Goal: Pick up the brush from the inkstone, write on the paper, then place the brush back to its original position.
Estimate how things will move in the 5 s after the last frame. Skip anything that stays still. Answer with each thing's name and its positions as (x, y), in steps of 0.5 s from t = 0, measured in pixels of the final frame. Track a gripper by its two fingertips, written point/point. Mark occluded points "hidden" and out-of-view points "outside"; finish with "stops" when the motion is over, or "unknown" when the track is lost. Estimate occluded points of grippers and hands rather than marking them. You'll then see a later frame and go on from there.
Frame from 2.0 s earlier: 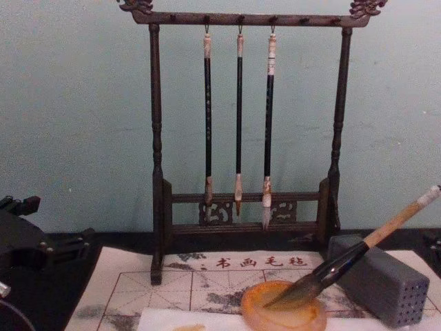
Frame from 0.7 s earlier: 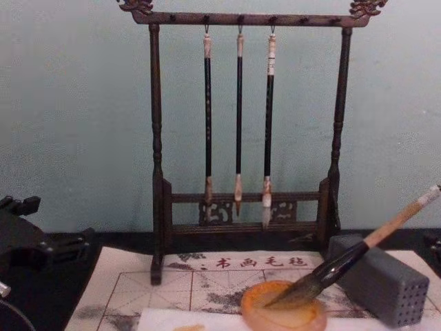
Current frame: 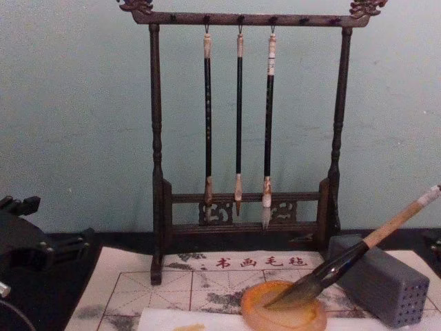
right gripper: outside outside outside outside (405, 203)/(435, 247) (396, 200)/(428, 246) (380, 197)/(415, 244) (369, 194)/(408, 243) (369, 194)/(406, 242) (371, 197)/(405, 239) (377, 203)/(399, 229)

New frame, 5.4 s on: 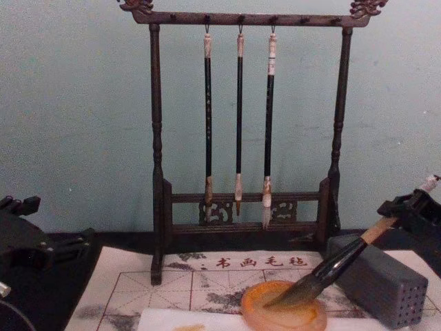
large calligraphy brush with wooden handle: (351, 247) (351, 244) (353, 227) (362, 218) (383, 219) (404, 220) (417, 260) (419, 280) (415, 287) (411, 292) (407, 298)
right gripper: (382, 209)/(394, 221) (381, 206)/(393, 219) (379, 186)/(392, 198) (386, 171)/(399, 184) (407, 165)/(418, 177) (427, 158)/(437, 170) (439, 194)/(440, 205) (440, 217)/(440, 228) (437, 226)/(440, 237) (432, 233)/(440, 243) (427, 239)/(440, 249)

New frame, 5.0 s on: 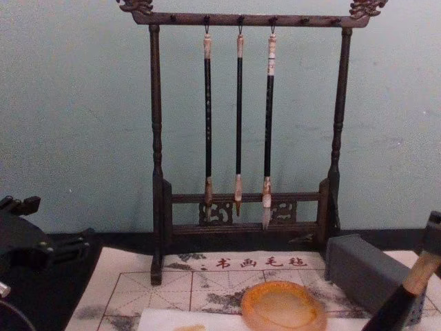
large calligraphy brush with wooden handle: (407, 298) (405, 297) (405, 299) (413, 304) (427, 306) (439, 302) hidden hidden hidden (435, 223) (410, 177)
right gripper: (427, 239)/(440, 249) (424, 239)/(439, 249) (423, 243)/(437, 253) (430, 247)/(440, 257) (439, 248)/(440, 258) outside outside outside outside outside outside

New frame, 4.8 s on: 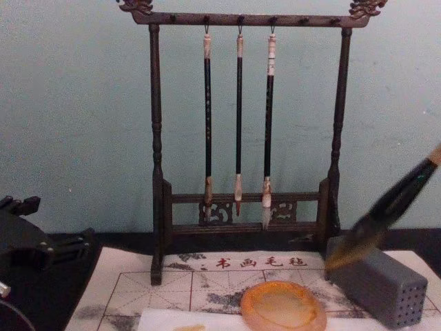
large calligraphy brush with wooden handle: (427, 172) (384, 184) (358, 220) (351, 234) (345, 246) (344, 248) (343, 250) (344, 255) stops
right gripper: outside (407, 137)/(420, 150) (383, 181)/(397, 194) (378, 195)/(391, 209) (373, 207)/(387, 222) (372, 209)/(387, 224) (370, 210)/(387, 226) (362, 202)/(396, 236) (362, 196)/(403, 244) (380, 201)/(419, 247) (387, 228)/(431, 254)

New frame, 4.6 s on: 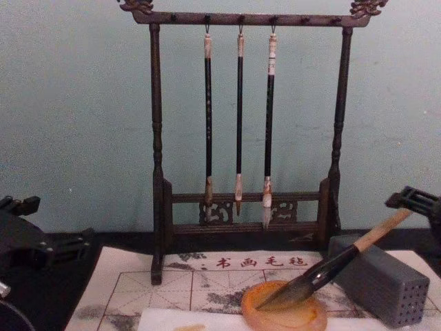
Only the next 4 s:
right gripper: (389, 201)/(427, 247) (386, 235)/(432, 255) (381, 273)/(429, 262) (376, 298)/(421, 263) (377, 295)/(422, 262) stops

